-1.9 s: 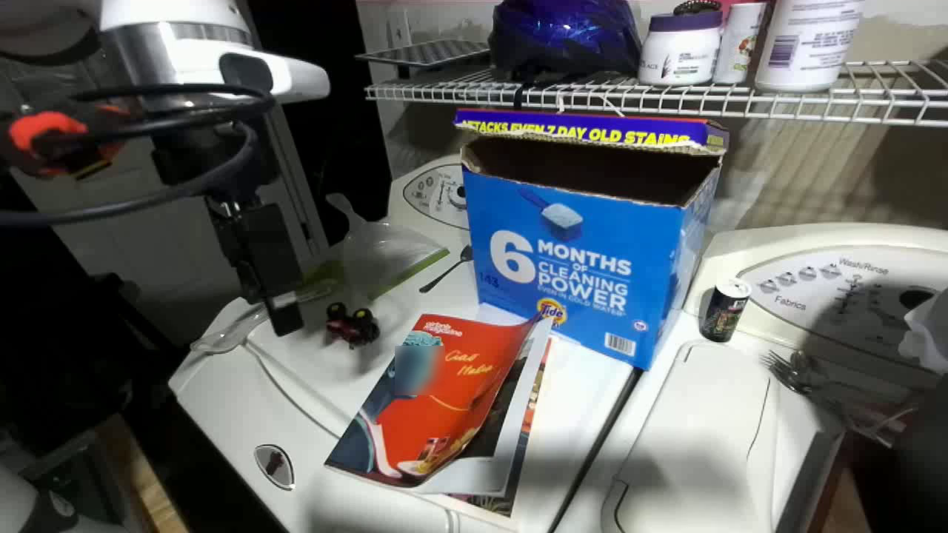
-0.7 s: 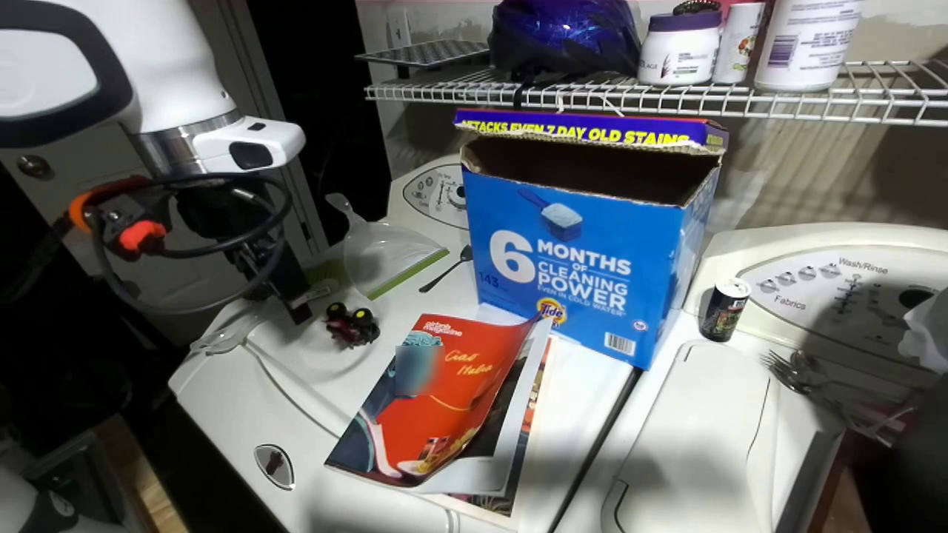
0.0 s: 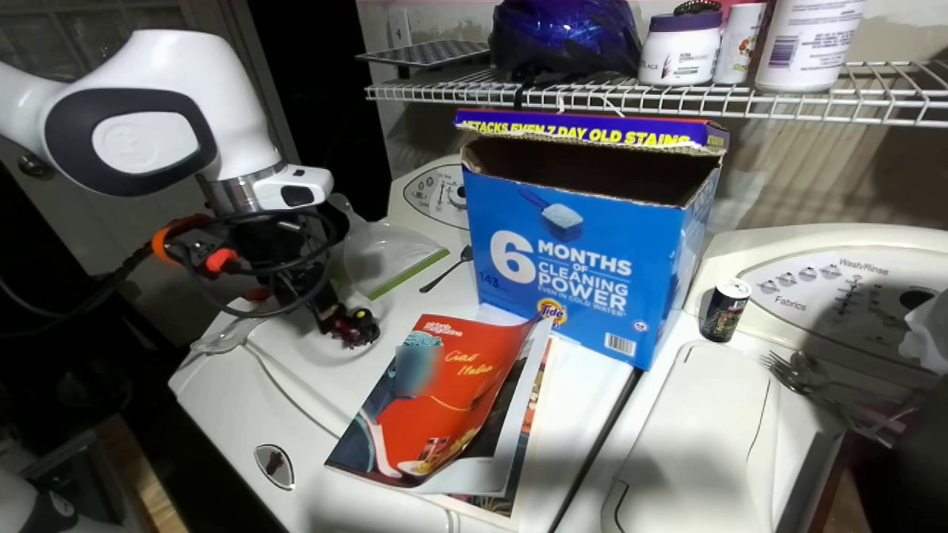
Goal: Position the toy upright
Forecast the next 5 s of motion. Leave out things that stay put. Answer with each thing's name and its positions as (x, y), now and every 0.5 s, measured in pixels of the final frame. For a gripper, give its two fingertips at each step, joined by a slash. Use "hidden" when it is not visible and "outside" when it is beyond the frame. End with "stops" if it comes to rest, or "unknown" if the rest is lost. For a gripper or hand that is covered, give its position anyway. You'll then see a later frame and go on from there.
gripper: (328, 328)/(293, 311) (334, 342)/(300, 327) (344, 353)/(310, 340) (354, 349)/(321, 336) (359, 350)/(330, 339) (357, 348)/(344, 343) (354, 339)/(354, 339) (356, 332)/(354, 332) (360, 335)/(336, 332) (361, 334)/(326, 326) (364, 342)/(333, 333)

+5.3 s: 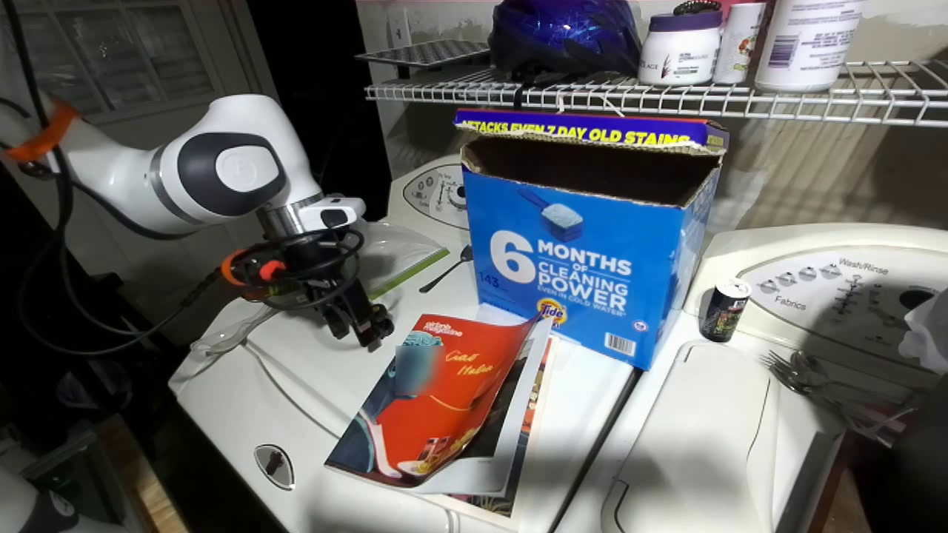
gripper: (367, 342)/(341, 333) (368, 343)/(357, 339) (370, 342)/(369, 342) (370, 340)/(370, 340) (355, 338)/(354, 338) (363, 318)/(363, 319) (376, 298)/(375, 299) (378, 288)/(378, 288) (374, 293)/(373, 294) (375, 298)/(369, 306) (382, 265)/(359, 298)

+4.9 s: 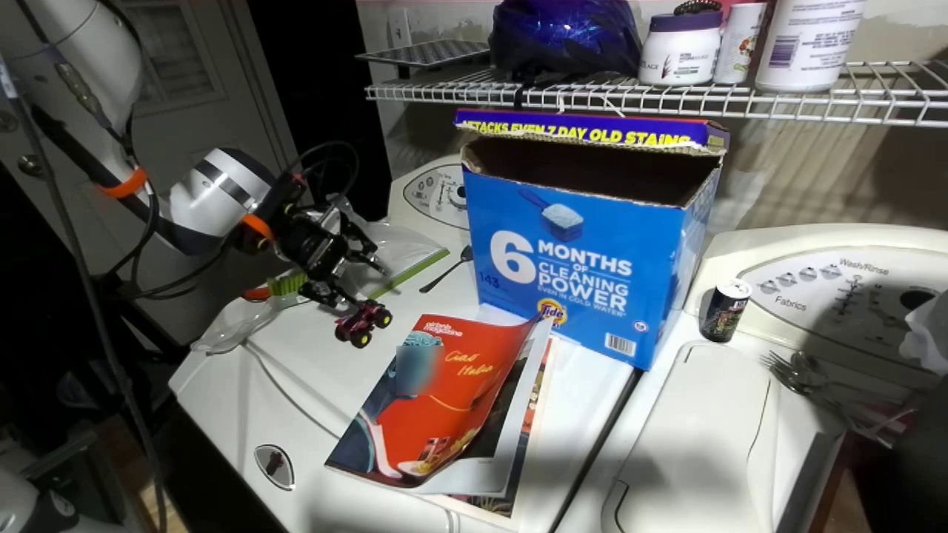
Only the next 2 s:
gripper: (382, 271)/(361, 301) (375, 241)/(336, 285) (367, 259)/(322, 286) (348, 279)/(307, 283) (350, 276)/(313, 269)

